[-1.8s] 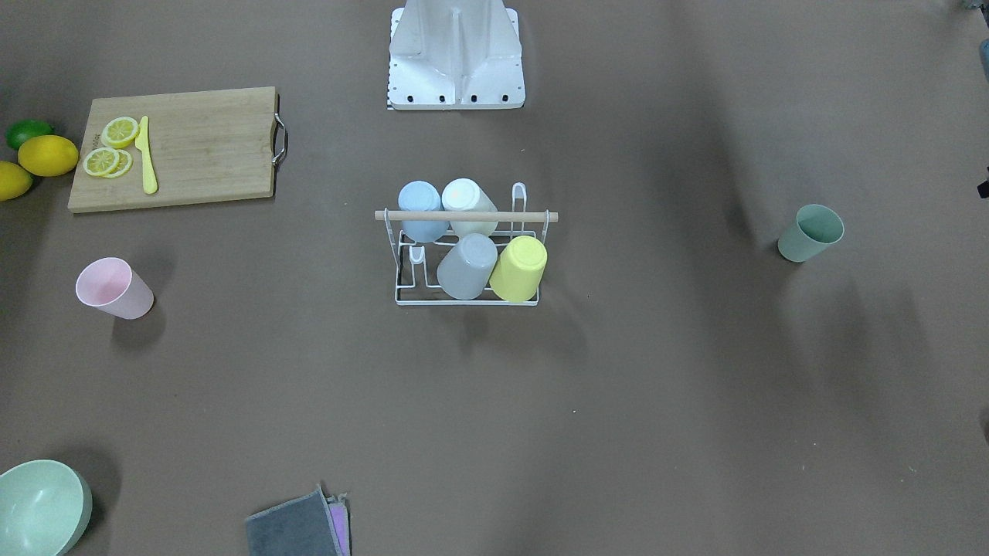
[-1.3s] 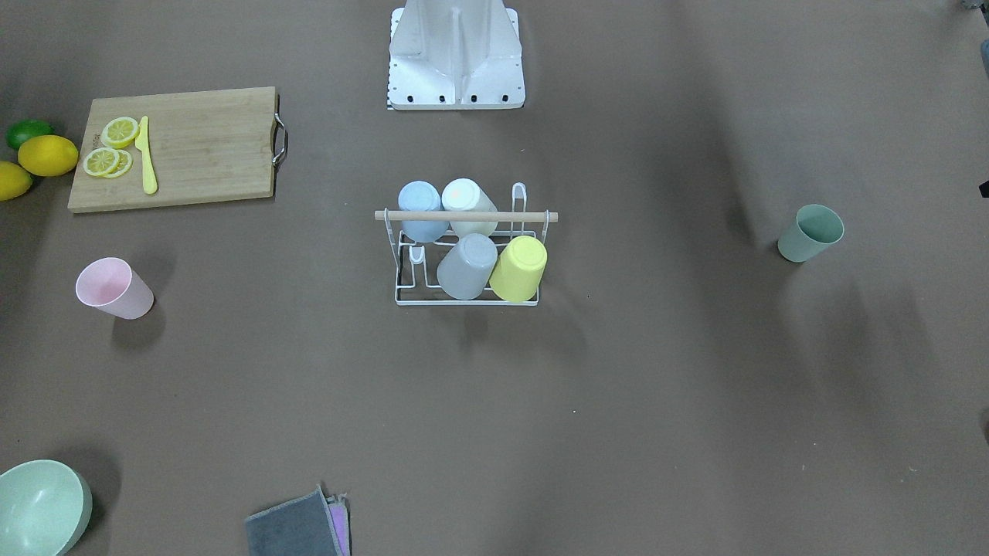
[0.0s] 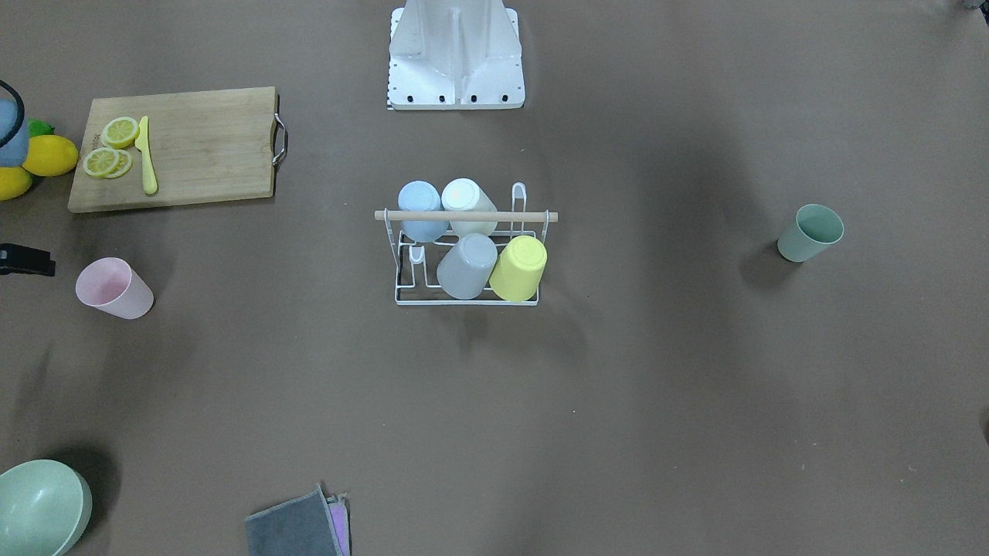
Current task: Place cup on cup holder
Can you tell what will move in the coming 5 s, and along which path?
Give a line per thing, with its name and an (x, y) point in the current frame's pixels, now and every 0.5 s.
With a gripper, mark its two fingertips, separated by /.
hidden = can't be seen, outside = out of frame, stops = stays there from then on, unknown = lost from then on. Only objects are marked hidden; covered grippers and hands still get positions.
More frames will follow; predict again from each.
robot's left gripper: outside outside/(941, 299) (959, 301)/(891, 308) (928, 281)/(862, 281) (909, 276)/(846, 275) (883, 266)/(823, 263) (870, 256)/(812, 254) (855, 252)/(798, 250) (848, 247)/(792, 244) (840, 240)/(787, 238) (828, 233)/(787, 230)
robot's right gripper: (50, 268)/outside (82, 300)/(16, 305) (88, 321)/(22, 323) (113, 333)/(47, 338) (130, 330)/(68, 337) (142, 326)/(81, 331) (148, 308)/(88, 315) (146, 296)/(88, 304) (149, 289)/(94, 296) (144, 281)/(101, 287) (148, 290)/(105, 297)

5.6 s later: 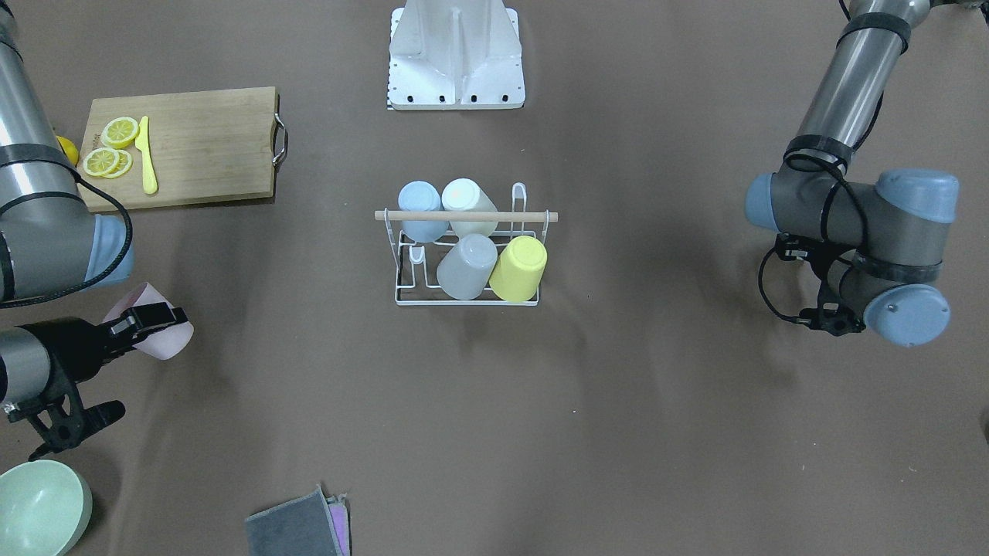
pink cup: (150, 321) (151, 307) (151, 293) (140, 264) (117, 220) (111, 212) (110, 213) (122, 216) (168, 227) (215, 238) (265, 241)
green cup: hidden hidden hidden (832, 346) (821, 352) (729, 295) (618, 222) (539, 170) (537, 169) stops
robot's left gripper: (825, 235)/(786, 234) (837, 272)/(798, 270) (850, 330)/(811, 326) (858, 377)/(816, 373) (846, 388)/(803, 364) (737, 334)/(693, 290) (611, 234)/(573, 181) (544, 201)/(510, 157) (538, 196)/(509, 154) stops
robot's right gripper: (184, 315)/(150, 335) (188, 319)/(165, 351) (187, 289)/(182, 335) (161, 218)/(172, 272) (133, 184)/(153, 237) (85, 178)/(110, 225) (91, 179)/(112, 221) (127, 190)/(144, 228) (176, 206)/(194, 243) (218, 210)/(240, 247) (261, 218)/(286, 255)

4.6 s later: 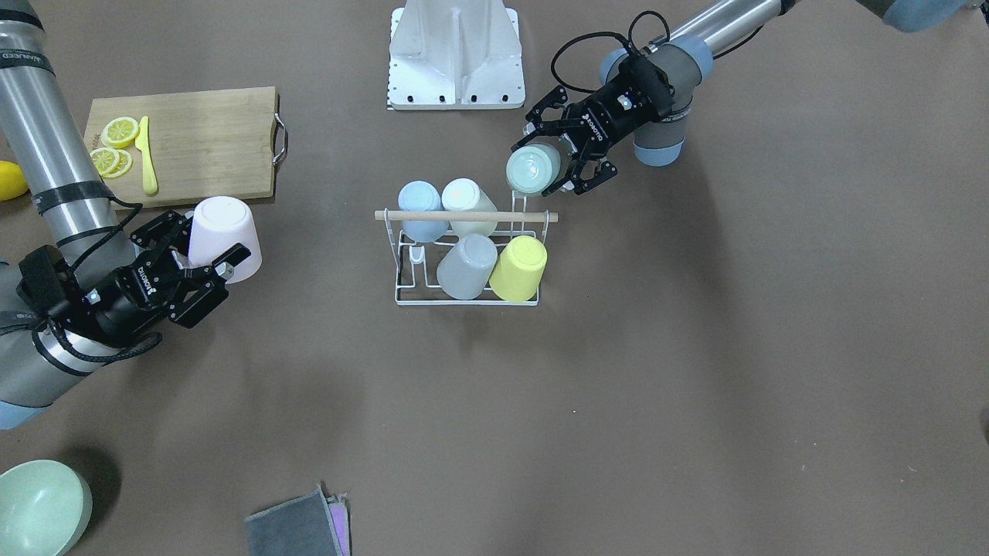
pink cup: (226, 241) (277, 242) (329, 242) (360, 236) (383, 228) (407, 220) (414, 235) (413, 259) stops
green cup: (535, 168) (529, 172) (524, 175) (522, 183) (521, 191) (520, 200) stops
robot's left gripper: (540, 196)/(512, 156) (534, 198)/(506, 160) (533, 199)/(505, 162) (534, 200)/(505, 163) (538, 204)/(508, 167) (554, 207)/(512, 159) (607, 242)/(553, 199) (735, 352)/(661, 329) (891, 412)/(816, 404) (971, 380)/(912, 382) outside
robot's right gripper: (225, 211)/(247, 248) (274, 220)/(300, 256) (332, 221)/(359, 256) (364, 211)/(394, 244) (395, 202)/(426, 233) (411, 198)/(443, 228) (403, 198)/(445, 239) (355, 217)/(393, 265) (263, 187)/(295, 237) (166, 136)/(197, 196) (73, 120)/(110, 190)

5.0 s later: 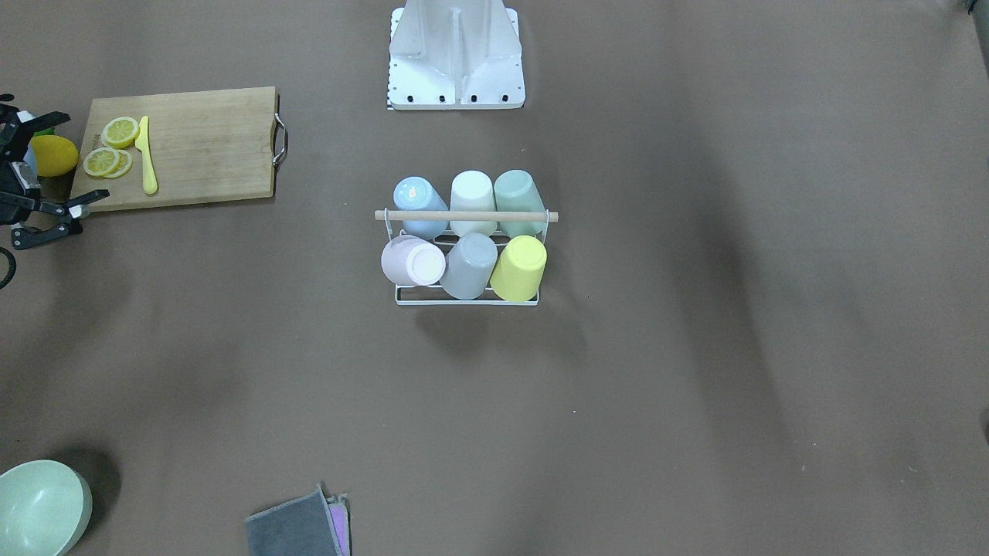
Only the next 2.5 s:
robot's left gripper: outside outside outside/(987, 241) outside/(977, 240) stops
robot's right gripper: (67, 120)/(105, 191) (3, 170)/(43, 231) (69, 222)/(74, 244) (75, 196)/(57, 204) (27, 160)/outside outside

